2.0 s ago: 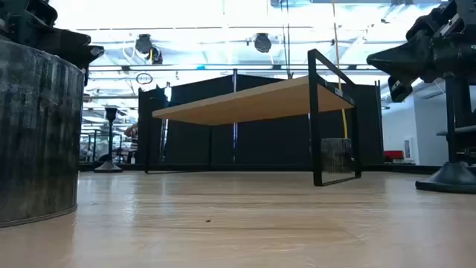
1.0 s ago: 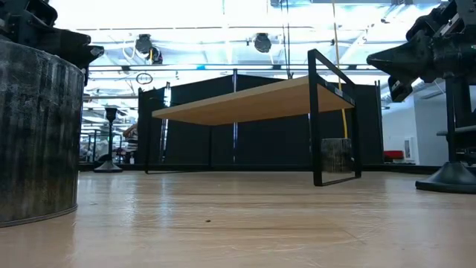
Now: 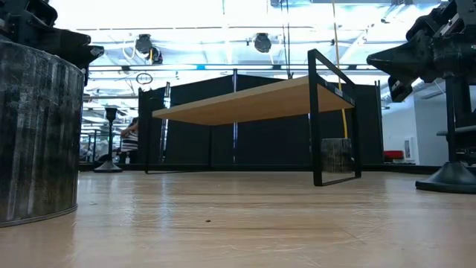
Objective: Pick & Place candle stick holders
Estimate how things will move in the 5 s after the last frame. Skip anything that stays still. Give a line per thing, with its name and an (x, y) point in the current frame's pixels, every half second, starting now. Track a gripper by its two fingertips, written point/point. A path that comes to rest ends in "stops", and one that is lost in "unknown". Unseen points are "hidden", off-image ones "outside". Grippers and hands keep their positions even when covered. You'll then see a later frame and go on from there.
robot's left gripper: (102, 49)/(88, 39) (102, 49)/(88, 39) (102, 49)/(88, 39) (113, 51)/(106, 41) (112, 30)/(108, 18) (112, 33)/(109, 21) (109, 35)/(110, 24) (113, 17)/(120, 9) (135, 16)/(144, 11) (119, 74)/(130, 72) (105, 91)/(117, 90)

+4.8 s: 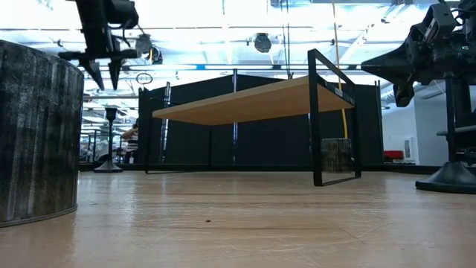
robot's left gripper: (104, 91)/(115, 90) (107, 90)/(119, 89) (113, 93)/(124, 91) (115, 98)/(126, 96) (110, 100)/(122, 99) (115, 111)/(127, 110) (117, 98)/(128, 97) (115, 106)/(126, 106) (116, 110)/(128, 110) (104, 114)/(116, 115) (110, 122)/(113, 122)

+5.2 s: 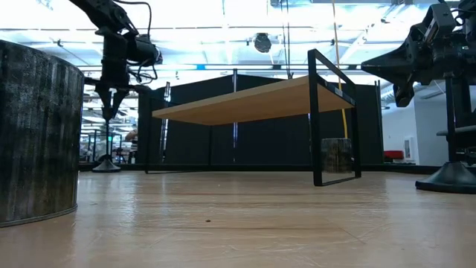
black candlestick holder: (107, 141) (118, 136) (122, 113) (126, 89) (129, 65) (140, 59) (164, 52) (184, 43) (208, 34) (232, 25) (237, 26)
robot's left gripper: (110, 122)/(112, 123) (114, 111)/(115, 111) (106, 95)/(107, 95) (126, 54)/(127, 53) (120, 22)/(121, 21) (131, 10)/(132, 9) (146, 6)/(147, 4) outside outside outside outside
robot's right gripper: (362, 72)/(362, 73) (363, 49)/(363, 50) (365, 39)/(365, 40) (353, 28)/(352, 29) (308, 14)/(308, 15) outside/(255, 0) (227, 0)/(226, 2) outside outside/(217, 3) outside/(202, 3) outside/(200, 1)

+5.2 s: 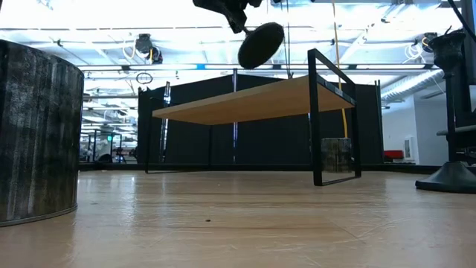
black candlestick holder: (239, 26) (241, 27) (242, 31) (239, 35) (233, 29) (245, 30) (270, 38) (293, 46) (302, 49) (310, 51) (309, 54)
robot's left gripper: outside outside outside outside outside outside (169, 10)/(176, 3) (174, 21)/(181, 15) (186, 15)/(194, 7) stops
robot's right gripper: outside outside outside outside outside (222, 7)/(223, 8) (246, 24)/(247, 25) (278, 27)/(279, 28) (295, 30)/(296, 31) (294, 38)/(294, 39) (294, 40)/(295, 41)

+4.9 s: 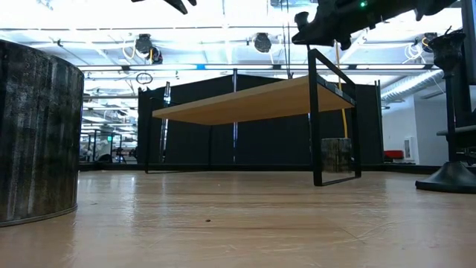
robot's left gripper: (186, 15)/(194, 7) (186, 15)/(194, 7) (186, 15)/(194, 6) (186, 14)/(194, 6) (186, 14)/(194, 6) (187, 14)/(194, 6) (200, 21)/(206, 14) (216, 31)/(221, 19) (166, 37)/(167, 24) (137, 43)/(137, 29) (137, 43)/(137, 30)
robot's right gripper: (294, 39)/(295, 40) (294, 43)/(296, 44) (295, 42)/(296, 44) (294, 39)/(297, 44) (297, 36)/(302, 43) (310, 35)/(315, 44) (333, 38)/(336, 50) (350, 39)/(350, 54) (356, 11)/(353, 31) outside outside

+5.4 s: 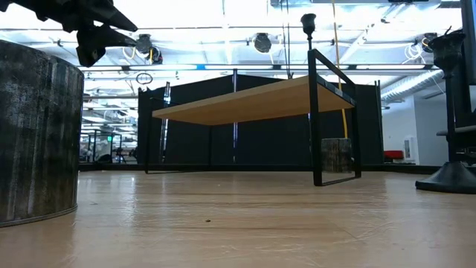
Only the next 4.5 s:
robot's right gripper: outside outside outside outside/(415, 8) (435, 18)/(438, 35) (436, 31)/(438, 45) (444, 59)/(446, 68) (443, 67)/(446, 76) (442, 63)/(444, 74) (445, 59)/(445, 72)

